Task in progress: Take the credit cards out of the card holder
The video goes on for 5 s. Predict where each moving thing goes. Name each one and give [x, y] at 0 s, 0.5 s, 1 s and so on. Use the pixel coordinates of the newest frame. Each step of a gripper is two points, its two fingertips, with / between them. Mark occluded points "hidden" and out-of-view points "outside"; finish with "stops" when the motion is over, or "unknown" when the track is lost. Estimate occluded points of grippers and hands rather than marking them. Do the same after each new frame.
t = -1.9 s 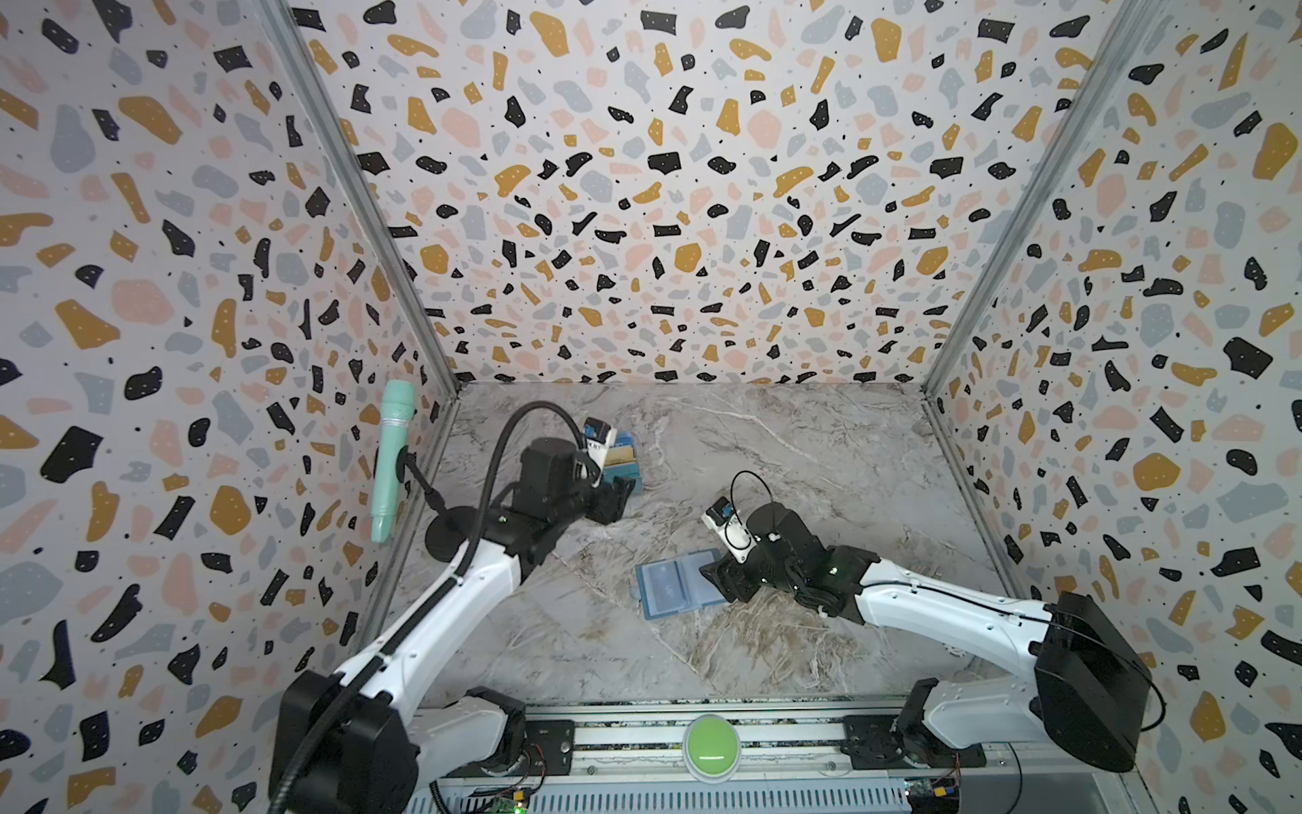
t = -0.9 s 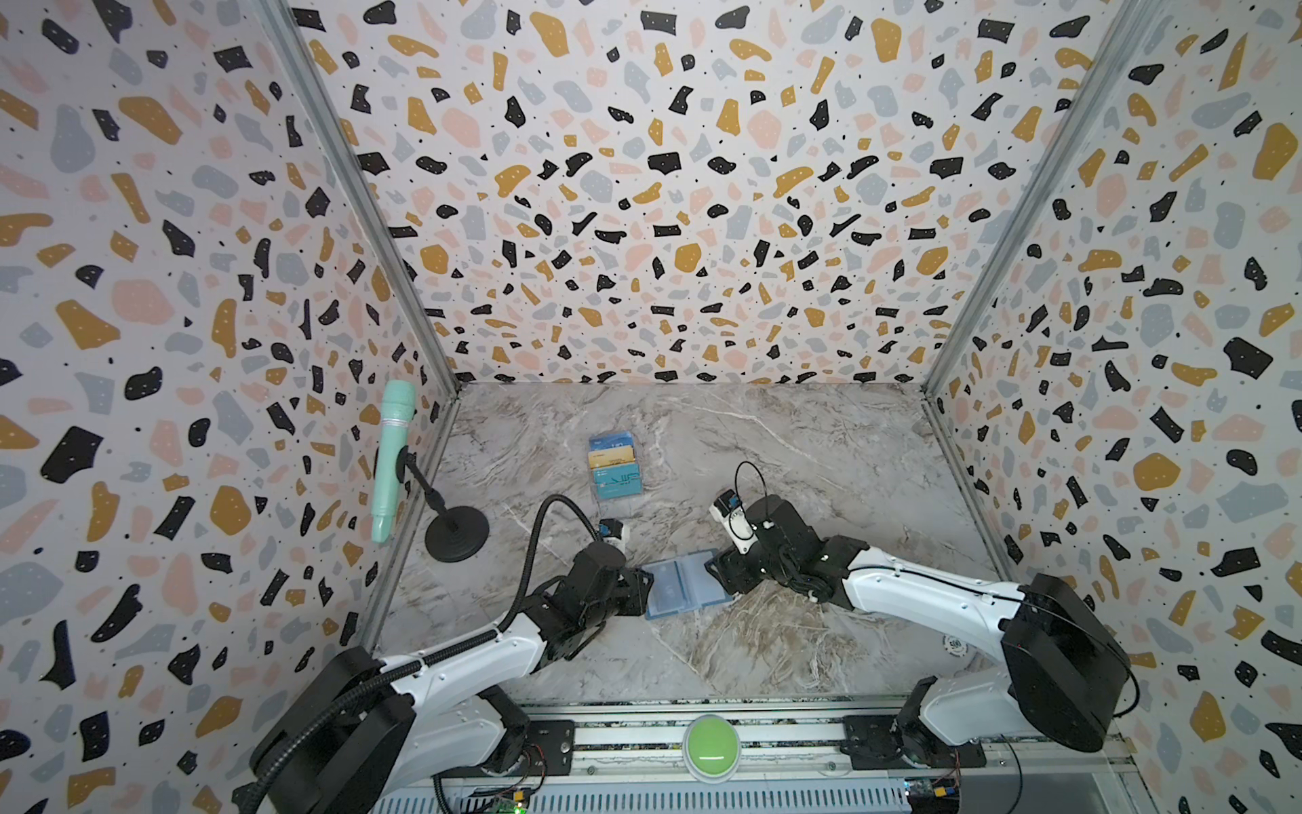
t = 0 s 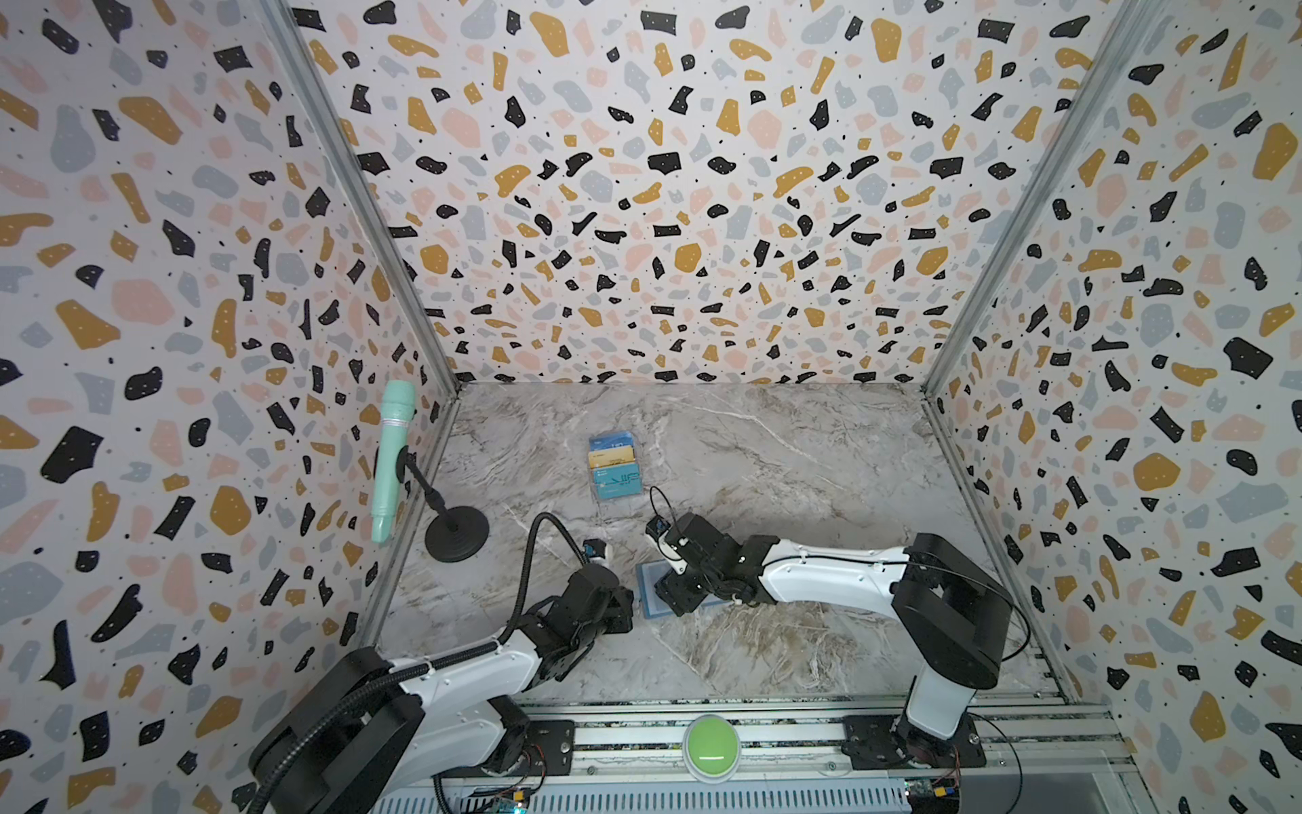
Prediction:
robot's right gripper: [658, 588]/[685, 564] [659, 596]/[683, 573] [666, 591]/[687, 571] [653, 596]/[679, 572] [654, 599]/[679, 575] [661, 592]/[681, 573] [684, 580]/[699, 567] [701, 569]/[712, 561] [659, 601]/[680, 575] [655, 605]/[674, 581] [659, 601]/[673, 584]

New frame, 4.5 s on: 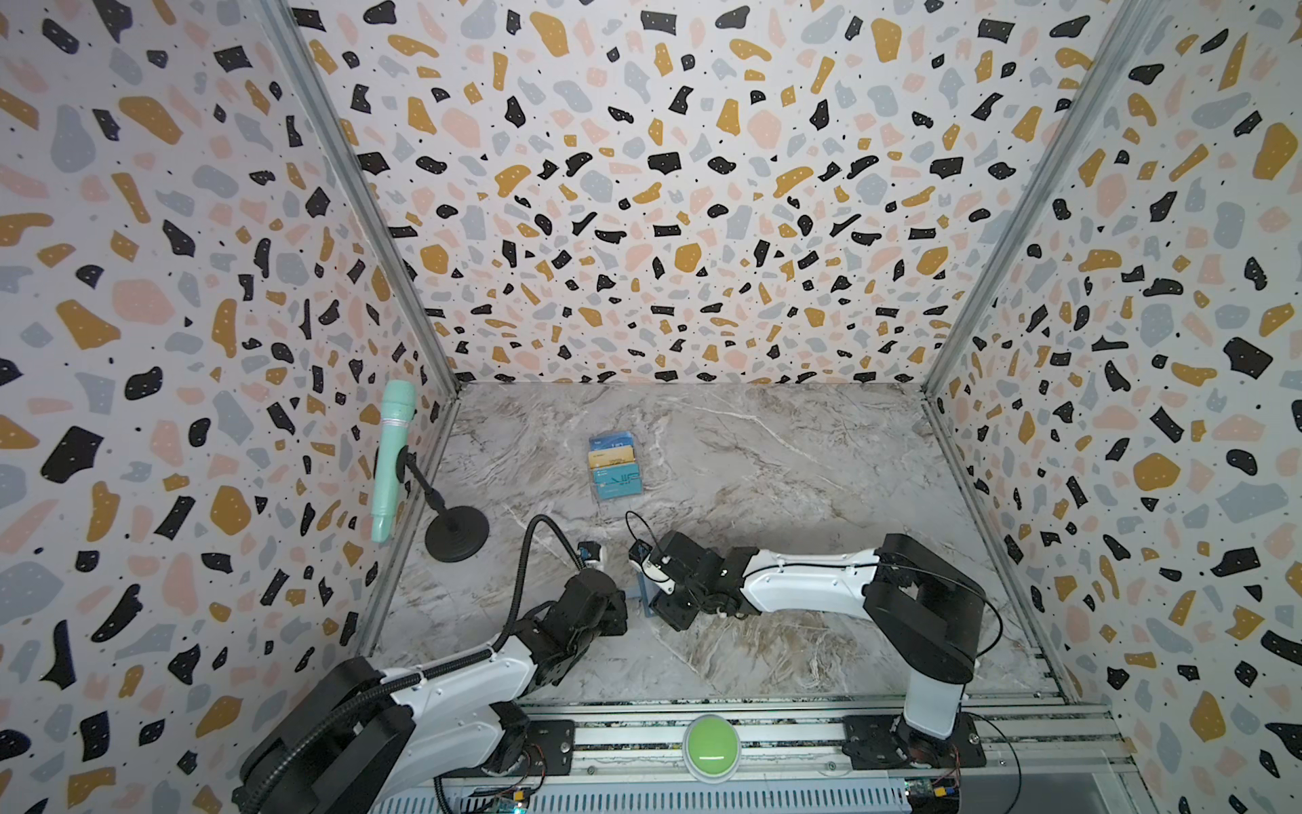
robot's left gripper: [610, 595]/[622, 595] [610, 595]/[622, 595] [611, 595]/[623, 594] [611, 595]/[623, 594] [612, 595]/[623, 594] [612, 595]/[623, 594] [622, 588]/[633, 589] [647, 583]/[653, 584] stops
robot's right gripper: [655, 605]/[674, 581] [659, 601]/[673, 584] [667, 590]/[675, 581] [680, 575]/[682, 573] [704, 571]/[711, 567] [716, 567]/[733, 559] [683, 566]/[698, 557] [678, 575]/[692, 569] [670, 576]/[683, 572] stops

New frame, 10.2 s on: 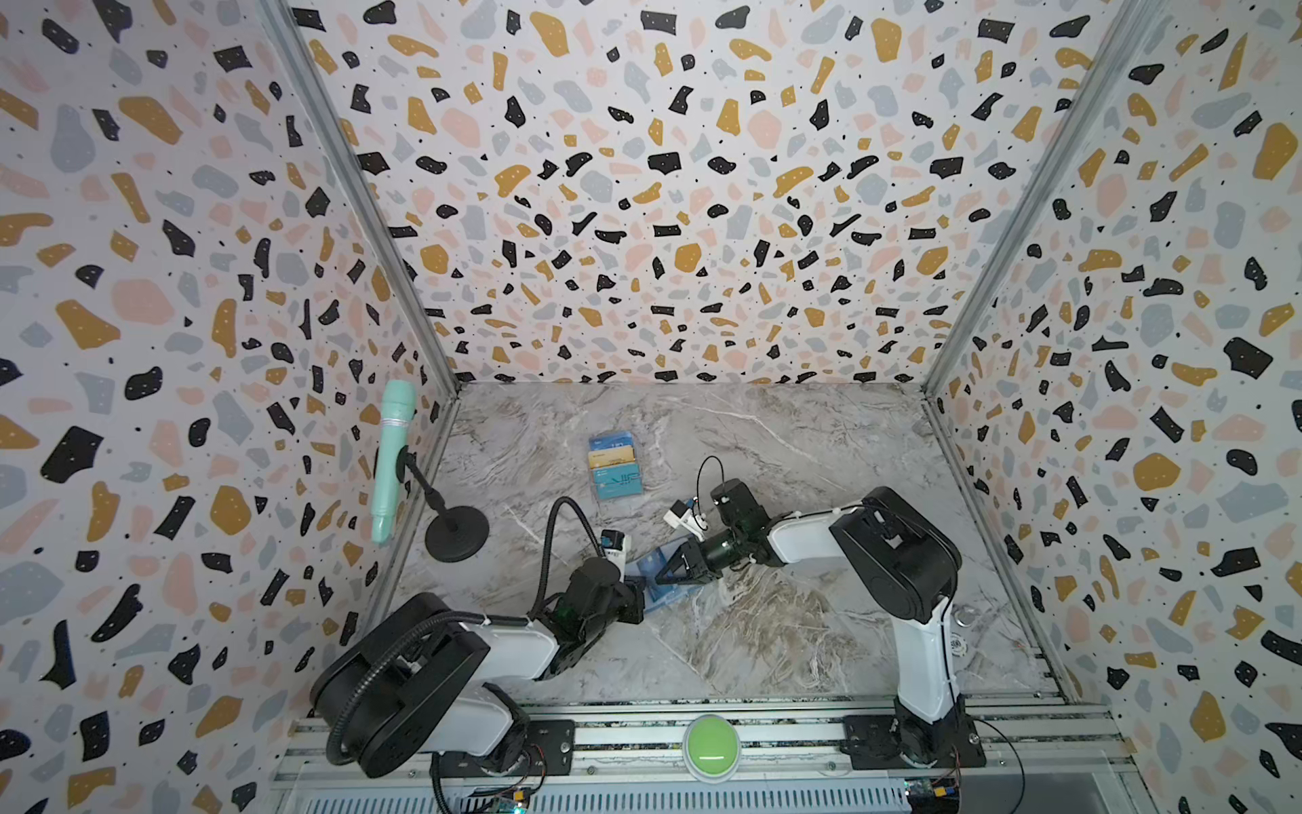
blue VIP credit card: [657, 568] [662, 563] [668, 558] [677, 552] [688, 546] [700, 544] [703, 551] [703, 562] [703, 560] [701, 539] [699, 519]
robot's left gripper: [644, 582]/[644, 582] [644, 582]/[645, 582] [644, 582]/[645, 582] [644, 582]/[644, 582] [638, 575]/[644, 576] [649, 519]/[672, 529] [682, 515]/[697, 532] [699, 551]/[702, 558] [702, 555]/[703, 555] [695, 517]/[696, 517] [682, 500]/[682, 500]
robot's right gripper: [659, 576]/[663, 578] [664, 567]/[668, 568] [675, 565]/[676, 566] [682, 561]/[683, 561] [710, 535]/[710, 535] [715, 544]/[715, 543] [716, 571]/[716, 570] [716, 572]/[716, 572] [717, 572]/[716, 553] [731, 565]/[733, 544] [717, 532]/[715, 520]

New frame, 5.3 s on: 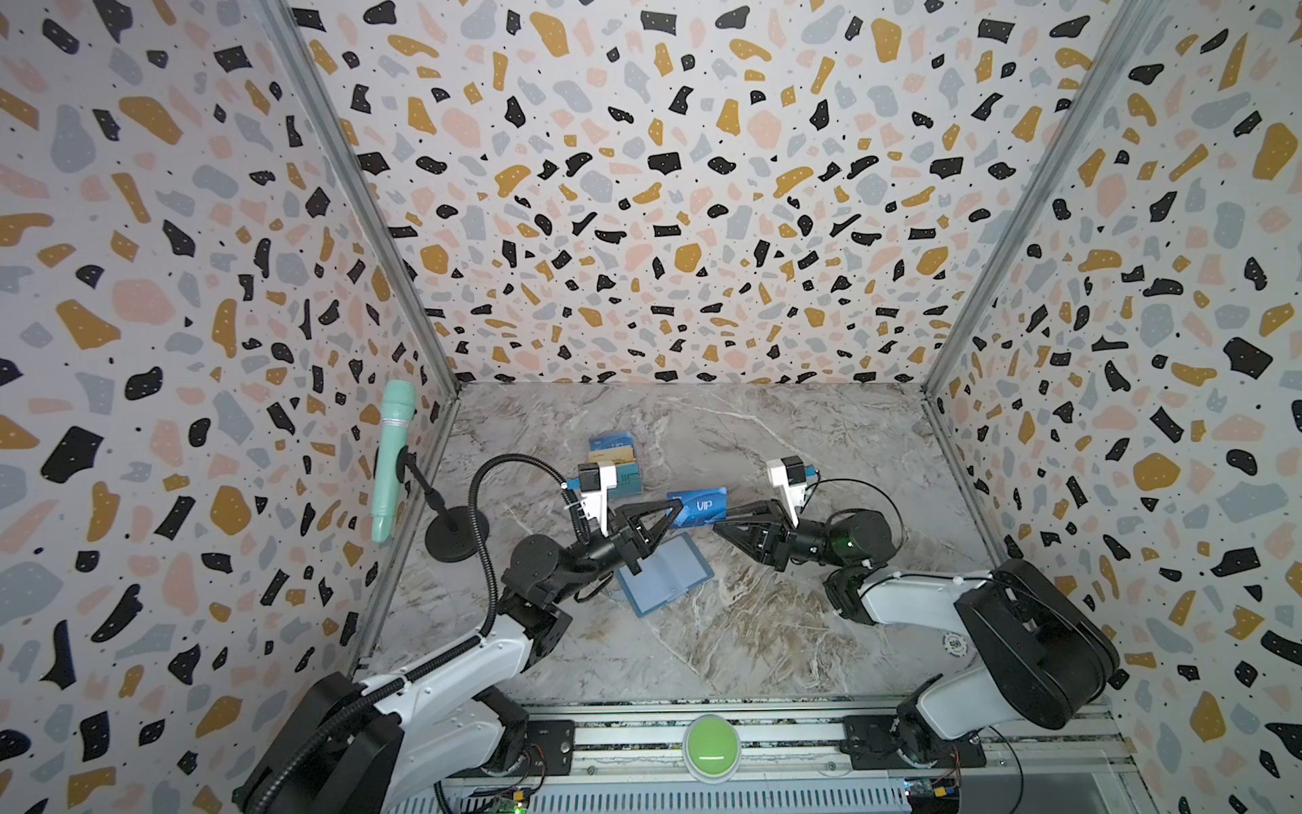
blue VIP credit card: [698, 507] [703, 512] [708, 517] [708, 543] [705, 560] [698, 560] [661, 484] [629, 433] [615, 430] stops
robot's left gripper: [679, 501]/[679, 502] [678, 501]/[681, 505] [687, 484]/[702, 501] [692, 548]/[697, 564] [694, 565]/[695, 569] [694, 565]/[694, 565] [652, 476]/[653, 476] [624, 433]/[624, 434] [610, 437]/[610, 438] stops
robot's right gripper: [716, 525]/[714, 518] [716, 520]/[716, 520] [726, 528]/[726, 528] [731, 557]/[731, 557] [724, 569]/[724, 568] [723, 571]/[723, 558] [734, 549]/[742, 525] [739, 552]/[749, 530] [742, 547]/[757, 522] stops

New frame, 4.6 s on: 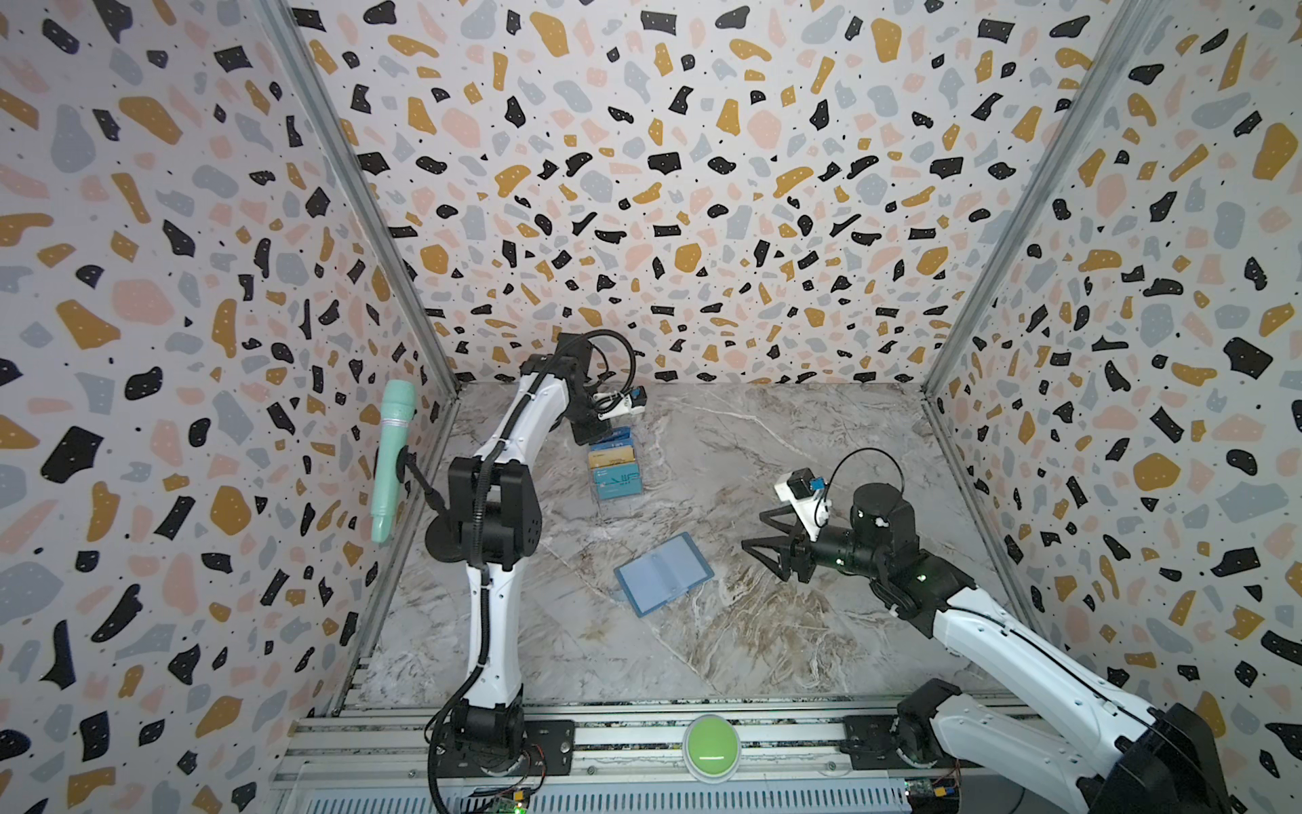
robot's left gripper: [610, 433]/[610, 434] [611, 438]/[611, 438] [610, 443]/[610, 444] [608, 442]/[611, 452] [604, 419]/[611, 433] [591, 404]/[604, 421] [555, 365]/[593, 390] [511, 492]/[566, 494] [496, 514]/[551, 510] stops
robot's right gripper: [744, 544]/[761, 519] [746, 544]/[764, 519] [746, 544]/[764, 519] [747, 544]/[765, 519] [748, 544]/[766, 519] [752, 537]/[773, 514] [787, 490]/[834, 472] [851, 482]/[905, 487] [855, 497]/[908, 503] stops

